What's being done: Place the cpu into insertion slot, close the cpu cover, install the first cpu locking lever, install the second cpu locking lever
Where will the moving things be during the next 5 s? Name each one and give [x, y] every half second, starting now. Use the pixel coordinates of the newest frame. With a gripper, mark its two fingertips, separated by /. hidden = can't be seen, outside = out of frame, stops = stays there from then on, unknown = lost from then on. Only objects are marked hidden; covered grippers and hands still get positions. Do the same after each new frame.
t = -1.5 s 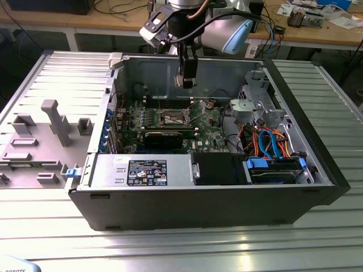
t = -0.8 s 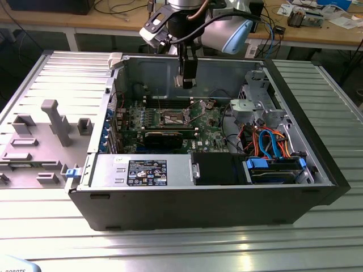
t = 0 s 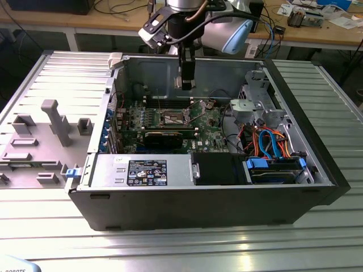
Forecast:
silver cpu chip: [185, 83] [185, 84] [184, 86] [184, 87] [184, 89] [184, 92] [184, 94] [184, 95] [183, 95] stops
gripper: [186, 89]/[185, 79] [185, 92]/[184, 82] [185, 92]/[184, 82] [185, 93]/[184, 82] [185, 96]/[184, 86] [184, 99]/[183, 89] [184, 101]/[183, 90] [184, 101]/[183, 91] [184, 102]/[183, 91] [184, 103]/[183, 93] [184, 104]/[183, 94]

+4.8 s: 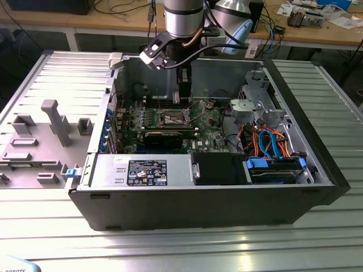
silver cpu chip: [183, 97] [183, 98] [183, 98] [183, 98] [183, 98] [183, 99] [183, 99] [183, 99] [182, 99] [179, 101] [178, 103]
gripper: [184, 104]/[183, 93] [184, 105]/[183, 94] [183, 105]/[183, 94] [183, 105]/[183, 94] [183, 105]/[182, 94] [183, 106]/[182, 95] [183, 106]/[182, 95] [183, 106]/[182, 95] [183, 106]/[182, 95] [181, 107]/[180, 97] [179, 110]/[177, 100]

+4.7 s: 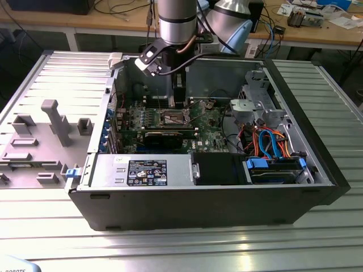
silver cpu chip: [178, 101] [177, 104] [177, 107] [176, 109] stops
gripper: [179, 108]/[178, 98] [179, 111]/[177, 101] [178, 114]/[177, 104] [177, 115]/[176, 105] stops

